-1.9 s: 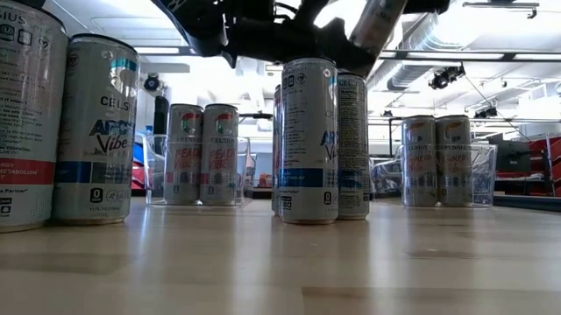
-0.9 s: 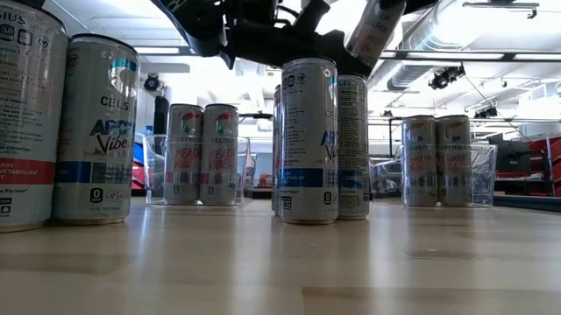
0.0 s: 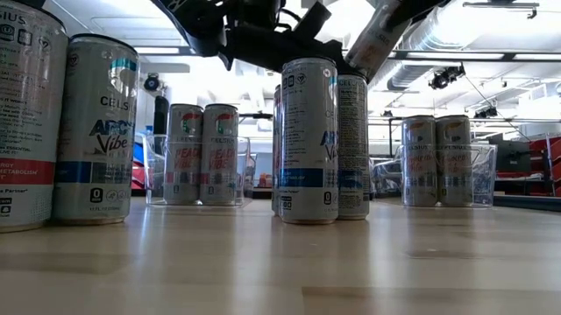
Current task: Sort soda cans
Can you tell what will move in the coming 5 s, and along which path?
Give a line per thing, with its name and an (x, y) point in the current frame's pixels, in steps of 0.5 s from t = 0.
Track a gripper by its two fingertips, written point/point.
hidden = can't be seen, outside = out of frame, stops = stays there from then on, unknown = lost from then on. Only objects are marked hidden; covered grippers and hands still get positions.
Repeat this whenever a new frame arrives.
white and orange Celsius can: (378, 40) (376, 41) (404, 62) hidden hidden hidden hidden hidden hidden hidden hidden
robot's left gripper: (355, 80)/(367, 82) (354, 82)/(367, 83) (328, 86)/(348, 88) (293, 44)/(311, 44) (255, 45)/(273, 40) stops
robot's right gripper: (388, 27)/(383, 35) (386, 29)/(383, 35) (411, 33)/(416, 36) (424, 105)/(433, 107) (423, 137)/(431, 138) (428, 144)/(438, 146) (434, 137)/(445, 139) (429, 137)/(442, 140) (429, 141)/(442, 144) (424, 135)/(438, 139) (416, 103)/(429, 109)

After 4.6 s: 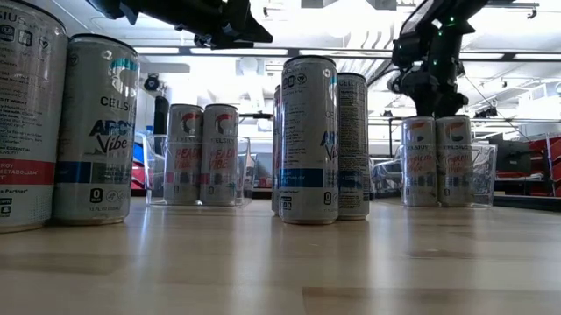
robot's left gripper: (254, 45)/(273, 40) (254, 48)/(272, 44) (254, 46)/(272, 43) (263, 12)/(278, 14) (268, 4)/outside outside (255, 8)/outside (273, 59)/(288, 42) (273, 73)/(289, 63) (269, 72)/(287, 64) (258, 63)/(277, 61)
robot's right gripper: (423, 129)/(437, 134) (408, 91)/(420, 98) (368, 6)/(367, 27) (373, 35)/(356, 59) (342, 14)/(323, 44) (307, 46)/(296, 66) (311, 36)/(309, 52) (314, 61)/(316, 74) (313, 59)/(314, 76) (311, 48)/(316, 74) outside/(309, 39)

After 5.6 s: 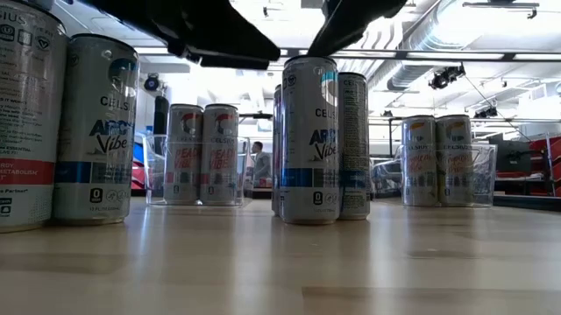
robot's left gripper: (270, 66)/(282, 58) (272, 74)/(287, 69) (271, 75)/(287, 70) (271, 75)/(287, 70) (240, 4)/outside (223, 10)/outside (226, 7)/outside (229, 6)/outside (229, 6)/outside (231, 11)/outside (231, 10)/outside
robot's right gripper: (324, 45)/(310, 62) (312, 79)/(301, 91) (301, 76)/(297, 91) (293, 95)/(293, 103) (281, 11)/(285, 35) outside outside outside outside outside outside

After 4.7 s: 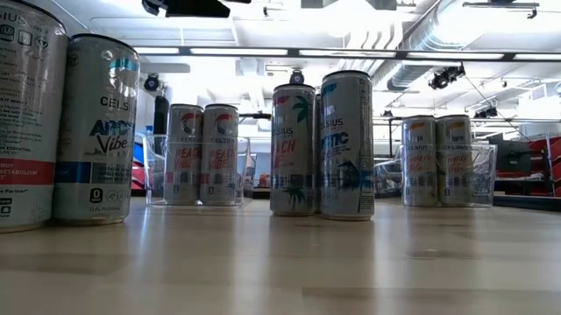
robot's left gripper: (231, 11)/outside (231, 10)/outside (231, 10)/outside (233, 9)/outside (238, 14)/(262, 4) (239, 15)/(262, 5) (239, 15)/(262, 5) (239, 15)/(262, 5) (239, 15)/(262, 5) (238, 16)/(262, 6) (238, 19)/(261, 11)

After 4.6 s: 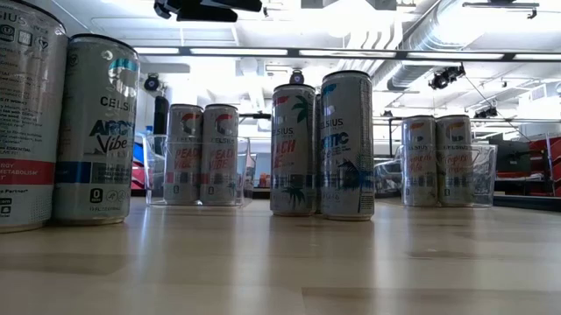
robot's right gripper: outside outside outside outside outside outside outside outside outside outside outside/(432, 17)

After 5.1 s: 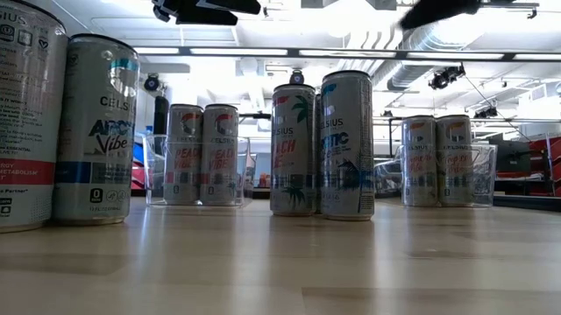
white and blue Arctic Vibe can: (347, 145) (347, 145) (349, 142) (378, 52) (356, 6) (348, 10) (350, 25) (349, 28) hidden hidden hidden
robot's left gripper: (238, 19)/(261, 9) (239, 20)/(261, 9) (238, 21)/(260, 11) (299, 4)/outside outside (378, 7)/outside (367, 35)/(378, 6) (361, 40)/(375, 14) (358, 43)/(380, 4) (356, 51)/(379, 9) (355, 56)/(378, 18)
robot's right gripper: outside/(397, 28) (322, 78)/(341, 89) (325, 90)/(340, 98) outside outside outside outside outside outside outside outside

